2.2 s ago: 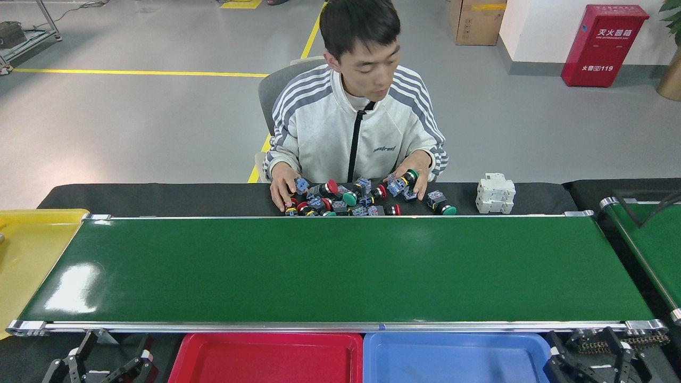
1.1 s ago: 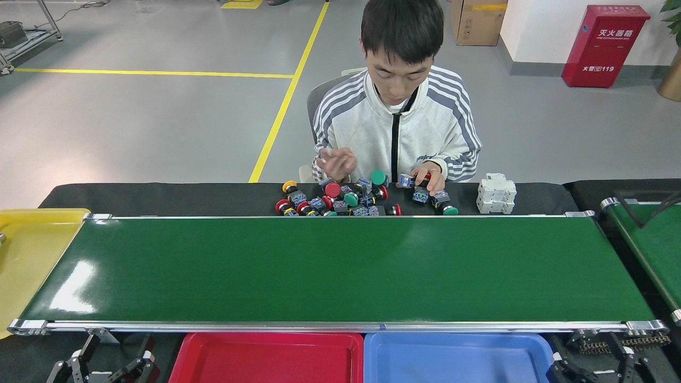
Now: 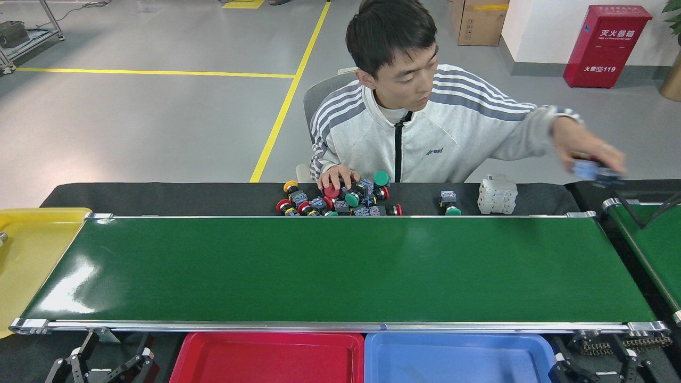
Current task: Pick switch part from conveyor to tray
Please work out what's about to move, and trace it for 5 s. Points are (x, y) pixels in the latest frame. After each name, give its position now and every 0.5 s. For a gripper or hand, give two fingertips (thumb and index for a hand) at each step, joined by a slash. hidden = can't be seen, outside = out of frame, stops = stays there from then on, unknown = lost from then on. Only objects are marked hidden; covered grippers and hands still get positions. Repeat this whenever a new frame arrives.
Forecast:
yellow push button switch: (587, 167) (679, 241) (660, 250) (610, 264) (575, 268) (554, 269) (531, 269) (514, 267) (431, 294) hidden hidden
red push button switch: (606, 173) hidden (676, 242) (642, 255) (596, 267) (574, 267) (552, 267) (534, 265) (449, 282) (332, 347) (299, 366)
green push button switch: (380, 182) (380, 182) (380, 182) (443, 179) (538, 200) (673, 257) (644, 273) (619, 281) (593, 280) (575, 281) (552, 281)
green push button switch: (450, 203) (450, 203) (450, 203) (458, 190) (471, 168) hidden (664, 246) (625, 260) (597, 263) (580, 264) (557, 263)
red push button switch: (384, 211) (384, 211) (384, 211) (384, 211) (384, 211) (384, 211) (386, 209) (410, 200) hidden (612, 299) (592, 297)
red push button switch: (373, 196) (373, 196) (373, 196) (373, 196) (373, 196) (376, 196) (384, 197) (413, 191) hidden (680, 264) (641, 271)
green push button switch: (359, 191) (359, 191) (359, 191) (359, 191) (359, 191) (366, 193) (379, 196) (406, 187) hidden hidden hidden
hand on the right: (569, 167)/(606, 173) (644, 179)/(672, 191) (383, 174)/(397, 187) (429, 179)/(450, 185) (521, 182)/(541, 195) (552, 195)/(562, 222) (370, 185)/(376, 205) (392, 185)/(406, 203) (608, 207)/(624, 240) outside outside
robot's right gripper: (611, 339)/(559, 342) (611, 340)/(560, 342) (613, 339)/(561, 341) (613, 339)/(561, 341) (630, 303)/(578, 303) (596, 288)/(548, 290) (577, 280)/(532, 283) (538, 267)/(525, 268) (482, 266)/(477, 269) (342, 328)/(320, 379) (482, 303)/(443, 318)

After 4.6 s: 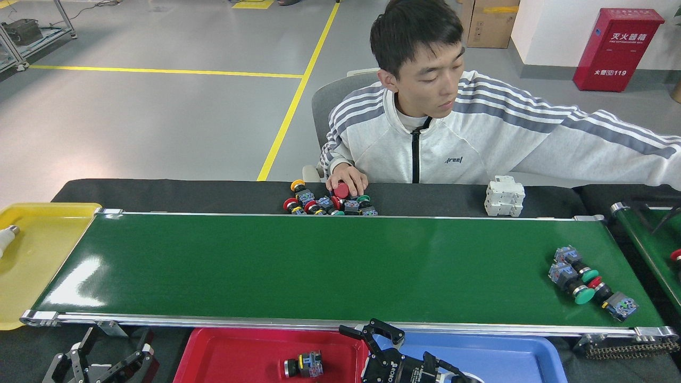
green push button switch: (571, 282) (545, 281) (520, 280) (497, 281) (454, 285) (410, 290) hidden hidden hidden hidden hidden
green push button switch: (576, 264) (551, 263) (527, 263) (503, 261) (478, 255) (456, 252) (435, 252) (412, 251) (391, 251) (369, 250) (348, 249)
red push button switch: (612, 299) (586, 297) (561, 296) (536, 290) (511, 282) (489, 281) (466, 281) (441, 280) (419, 279) (390, 287) (351, 325)
red push button switch: (680, 264) (627, 273) (589, 278) (566, 279) (543, 279) (521, 280) (499, 279) (474, 277) (451, 276) (432, 269) (411, 264)
green push button switch: hidden hidden (653, 265) (619, 281) (598, 282) (576, 282) (553, 283) (528, 282) (507, 282) (483, 281) (460, 280)
red mushroom button switch: (340, 193) (336, 194) (349, 198) (374, 202) (499, 211) (676, 244) (656, 284) (606, 298) (584, 299) (561, 299) (537, 299)
green push button switch: (355, 213) (351, 211) (364, 207) (389, 203) (510, 211) (679, 221) hidden (654, 258) (605, 283) (581, 284) (556, 284)
green push button switch: (358, 204) (354, 204) (370, 203) (398, 204) (404, 206) hidden hidden hidden (661, 260) (623, 282) (591, 294)
red push button switch: (339, 204) (337, 204) (341, 204) (346, 205) (344, 206) (346, 206) (367, 205) (407, 202) (409, 205) (516, 196) (618, 220)
green push button switch: (329, 204) (325, 205) (337, 202) (351, 197) (346, 196) (350, 195) (348, 199) (343, 208) (390, 203) (522, 196) (598, 191)
red mushroom button switch: (317, 210) (313, 210) (312, 210) (313, 210) (313, 210) (315, 210) (316, 210) (327, 207) (388, 195) (526, 190) (606, 186)
red mushroom button switch: (294, 207) (291, 208) (290, 208) (292, 207) (293, 207) (294, 207) (295, 207) (296, 207) (312, 205) stops
hand on the left: (366, 185)/(355, 196) (350, 187)/(334, 198) (352, 191)/(338, 200) (363, 193)/(355, 201) (360, 192)/(352, 200) (363, 195)/(355, 200) (357, 197)/(344, 205) (350, 198)/(331, 213) (377, 185)/(371, 202) (366, 182)/(363, 199) (360, 181)/(358, 197)
hand on the right: outside outside (360, 195)/(370, 208) (374, 193)/(383, 207) (490, 209)/(502, 220) (663, 223)/(678, 229) outside (390, 192)/(407, 205) (384, 200)/(400, 215) (508, 191)/(529, 204) (580, 186)/(603, 198)
robot's right gripper: (343, 328)/(321, 378) (524, 327)/(477, 333) (554, 322)/(503, 319) (527, 291)/(482, 290) (490, 283)/(487, 283) (379, 320)/(343, 355) (437, 321)/(398, 341) (518, 308)/(471, 309) (435, 294)/(394, 305) (408, 276)/(407, 276) (350, 319)/(309, 352)

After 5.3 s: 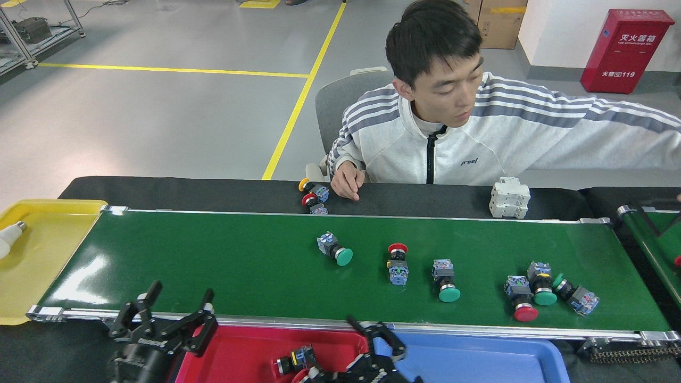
green push button switch: (334, 248) (308, 248) (288, 247) (266, 246) (248, 246) (256, 297) (278, 372) (267, 373) stops
red push button switch: (397, 264) (370, 263) (350, 262) (327, 262) (311, 261) (291, 260) (268, 260) (253, 258) (231, 255) (207, 255) (191, 256)
green push button switch: (446, 280) (418, 278) (396, 277) (372, 276) (354, 276) (333, 276) (309, 275) (292, 273) (269, 271) (244, 271) (224, 271)
red mushroom button switch: (521, 298) (491, 294) (468, 294) (435, 295) (362, 345) (336, 375) (343, 377) stops
green push button switch: (542, 283) (511, 279) (489, 279) (467, 278) (449, 278) (427, 278) (403, 278) (386, 278) (357, 276) (329, 275) (305, 274)
green push button switch: (576, 294) (544, 288) (522, 289) (497, 289) (479, 289) (457, 289) (432, 289) (415, 289) (383, 291) (354, 304) hidden
red push button switch: (680, 266) (622, 278) (594, 281) (568, 282) (550, 283) (528, 283) (504, 283) (488, 284) (461, 282) (434, 280) (409, 278)
green push button switch: hidden (669, 244) (612, 261) (584, 265) (568, 266) (547, 266) (525, 266) (509, 267) (483, 266) (457, 264) (432, 262)
red mushroom button switch: hidden hidden (672, 240) (662, 249) (620, 264) (589, 270) (566, 270) (551, 272) (525, 271) (499, 269) (474, 267)
red mushroom button switch: (315, 204) (312, 207) (392, 203) (407, 202) (423, 204) (445, 206) (463, 207) (463, 205) (467, 200) (526, 205) (662, 270)
yellow push button switch: (314, 189) (312, 194) (388, 190) (402, 190) (420, 193) (445, 196) (467, 199) (476, 209) (479, 204) (537, 202) (680, 239)
white circuit breaker: (511, 190) (500, 188) (503, 191) hidden hidden hidden (655, 272) (646, 285) (619, 285) (591, 282) (564, 279)
white circuit breaker: (509, 205) (499, 202) (501, 202) (501, 202) (504, 203) (501, 202) (494, 200) (503, 210) (504, 208) (513, 202) hidden
hand on the left: (362, 181)/(358, 198) (326, 194)/(301, 203) (396, 195)/(385, 207) (409, 194)/(400, 207) (427, 198)/(416, 209) (447, 197)/(438, 208) (458, 190)/(455, 204) (464, 189)/(452, 203) (450, 185)/(447, 200) (439, 182)/(439, 196) (439, 186)/(439, 199)
hand on the right: outside (459, 147)/(465, 159) (479, 181)/(490, 193) (642, 173)/(648, 193) (498, 167)/(508, 187) (483, 176)/(491, 197) (461, 191)/(466, 210) (461, 192)/(464, 207) (459, 189)/(458, 203) (470, 176)/(481, 194) outside
robot's left gripper: (155, 286)/(203, 294) (272, 256)/(316, 266) (272, 253)/(314, 259) (256, 251)/(296, 253) (247, 247)/(253, 246) (260, 273)/(263, 274) (273, 331)/(312, 361) (126, 322)/(177, 325) (170, 274)/(211, 283) (181, 266)/(219, 272) (193, 258)/(197, 258)
robot's right gripper: (339, 324)/(299, 362) (516, 340)/(464, 338) (496, 300)/(454, 297) (452, 296)/(447, 296) (371, 329)/(333, 364) (481, 329)/(436, 339) (541, 332)/(490, 332) (449, 293)/(410, 312) (381, 283)/(374, 287) (350, 313)/(331, 333) (367, 317)/(332, 353)

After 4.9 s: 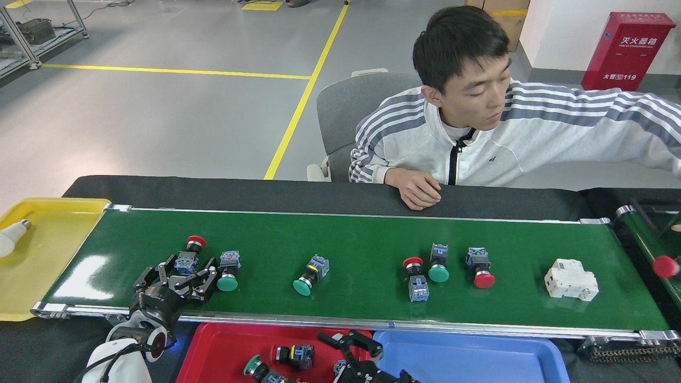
red push button switch: (293, 355) (292, 355) (297, 355) (299, 354) (297, 355) (291, 351) (289, 349) (294, 347) (298, 342) stops
red push button switch: (190, 255) (216, 279) (287, 345) (303, 364) (300, 368) (295, 366) (295, 365) (299, 364) (304, 364) (305, 362) (296, 361)
green push button switch: (228, 271) (219, 270) (224, 264) (206, 263) (184, 262) (153, 264) (144, 263) (227, 313) (280, 351) (280, 356) (291, 360)
green push button switch: (312, 274) (288, 274) (271, 272) (252, 270) (228, 269) (202, 268) (186, 262) (179, 259) (164, 258) (144, 256) (122, 257)
red push button switch: (416, 279) (392, 278) (373, 277) (354, 276) (329, 275) (299, 275) (276, 275) (258, 272) (240, 270) (218, 269) (195, 269)
green push button switch: (438, 263) (415, 262) (397, 261) (378, 260) (354, 259) (325, 259) (302, 258) (286, 256) (268, 255) (247, 254) (224, 253)
red mushroom button switch: (480, 267) (457, 266) (439, 266) (408, 279) (336, 332) (327, 350) (333, 351) (338, 350) stops
red mushroom button switch: (668, 266) (636, 278) (591, 274) (573, 274) (546, 273) (514, 269) (491, 267) (472, 268) (457, 268) (405, 286) (340, 330)
yellow push button switch: (680, 229) (672, 264) (643, 281) (617, 286) (589, 283) (556, 277) (531, 276) (514, 278) (496, 277) (474, 276) (448, 275)
white circuit breaker: (571, 280) (546, 277) (529, 280) (509, 280) (483, 278) (452, 275) (428, 274) (410, 273) (390, 273) (367, 272) (342, 271)
white circuit breaker: hidden hidden (678, 256) (662, 260) (633, 268) (598, 265) (574, 263) (557, 266) (538, 267) (515, 266) (491, 264)
hand on the left: (439, 186)/(439, 199) (442, 179)/(441, 191) (432, 165)/(429, 173) (371, 179)/(366, 182) (356, 178)/(357, 183) outside outside outside outside outside outside
hand on the right: outside (610, 198)/(624, 195) (452, 181)/(461, 180) outside (384, 180)/(387, 184) (377, 179)/(380, 183) (375, 179)/(378, 183) (381, 179)/(385, 184) stops
robot's left gripper: (192, 257)/(208, 259) (209, 261)/(212, 261) (266, 326)/(301, 359) (165, 313)/(211, 319) (144, 290)/(190, 292) (126, 273)/(170, 271) (143, 262)/(146, 262) (226, 296)/(243, 306) (224, 311)/(262, 336) (147, 309)/(193, 317) (165, 285)/(209, 292)
robot's right gripper: (322, 336)/(291, 382) (517, 319)/(468, 315) (462, 274)/(418, 275) (434, 266)/(429, 266) (369, 311)/(328, 341) (391, 317)/(349, 342) (506, 324)/(456, 320) (490, 282)/(444, 280) (463, 271)/(449, 270) (432, 267)/(429, 267) (334, 314)/(292, 349)

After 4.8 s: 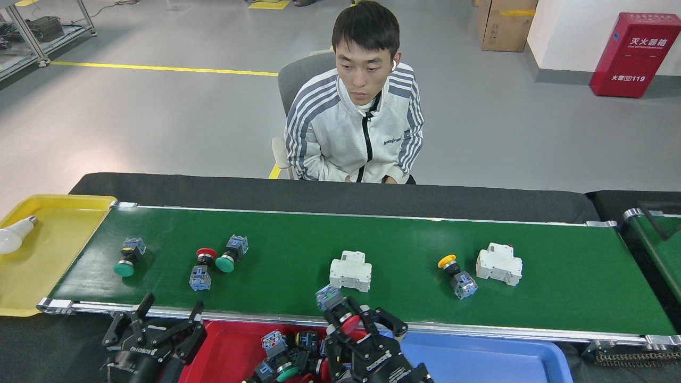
red push button switch: (304, 362) (281, 360) (278, 360) (275, 359) (271, 362) (272, 365) (272, 365) (261, 369) (261, 369) (261, 369) hidden
green push button switch: (280, 356) (312, 366) (313, 367) (314, 366) (318, 366) (321, 365) (321, 365) (312, 367) stops
green push button switch: (130, 256) (107, 257) (85, 256) (53, 260) (37, 261) (43, 256) (44, 255) (24, 268) (22, 270) (22, 270) (30, 262)
red push button switch: (203, 269) (180, 269) (198, 276) (251, 313) (292, 345) (294, 346) (295, 346) (285, 349) stops
green push button switch: (232, 253) (210, 253) (206, 244) (193, 240) (176, 238) (165, 234) (146, 233) (111, 240) (86, 243) (64, 247) (61, 247)
red mushroom button switch: (339, 311) (342, 369) hidden hidden hidden hidden hidden hidden hidden hidden hidden
yellow push button switch: (456, 276) (432, 275) (408, 274) (384, 272) (365, 271) (349, 271) (327, 270) (292, 269) (267, 269) (246, 268) (226, 267)
white circuit breaker: (350, 271) (327, 270) (302, 270) (280, 269) (262, 266) (247, 263) (225, 261) (193, 261) (183, 255) (200, 254) (344, 279)
white circuit breaker: (499, 264) (475, 263) (450, 261) (428, 260) (410, 254) (393, 244) (374, 231) (438, 291) (483, 337) (513, 367) (517, 368)
hand on the left: outside outside outside outside (352, 179)/(355, 182) (357, 173)/(355, 180) (250, 173)/(234, 181) (234, 176)/(219, 188) (230, 175)/(217, 181) (205, 179)/(187, 180) (76, 236)/(40, 254)
robot's left gripper: (156, 296)/(201, 304) (160, 272)/(202, 274) (174, 265)/(175, 265) (249, 317)/(285, 348) (209, 309)/(252, 329) (174, 305)/(219, 316) (194, 273)/(235, 281) (176, 269)/(217, 271) (176, 260)/(185, 260) (182, 255)/(186, 255) (353, 295)/(359, 299)
robot's right gripper: (365, 299)/(322, 325) (384, 305)/(340, 328) (501, 327)/(451, 324) (483, 284)/(439, 290) (457, 252)/(419, 265) (407, 239)/(387, 247) (380, 238)/(380, 238) (453, 302)/(452, 303) (558, 330)/(519, 347) (576, 325)/(531, 328) (617, 321)/(563, 315)

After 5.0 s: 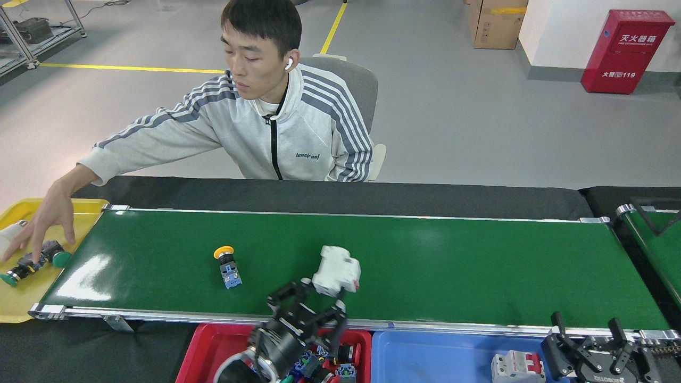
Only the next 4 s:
green push button switch: (23, 269) (89, 196) (205, 195) (272, 201) (316, 203) (340, 203) (351, 202) (356, 203) (418, 203)
green push button switch: (55, 253) (112, 183) (214, 178) (277, 186) (320, 191) (341, 191) (351, 190) (358, 192) (427, 198)
yellow push button switch: (228, 267) (204, 268) (180, 269) (158, 269) (136, 266) (133, 263) (212, 304) (264, 352) (258, 360)
white circuit breaker: (336, 270) (416, 362) (428, 375) stops
hand on the left: (71, 242)/(35, 261) (124, 184)/(87, 194) (221, 176)/(203, 188) (281, 187)/(270, 198) (324, 196)/(313, 205) (346, 196)/(335, 204) (357, 195)/(348, 203) (364, 197)/(354, 205) (429, 197)/(430, 204)
robot's left gripper: (335, 282)/(340, 286) (385, 335)/(426, 371) (169, 309)/(217, 309) (129, 306)/(177, 306) (123, 277)/(168, 273) (128, 258)/(132, 257) (196, 281)/(229, 294) (200, 315)/(242, 333) (98, 343)/(149, 343)
robot's right gripper: (613, 322)/(560, 316) (618, 298)/(566, 296) (593, 317)/(542, 320) (589, 340)/(537, 341) (591, 342)/(537, 341) (589, 341)/(535, 340) (589, 342)/(536, 340) (589, 335)/(536, 334) (590, 321)/(536, 320)

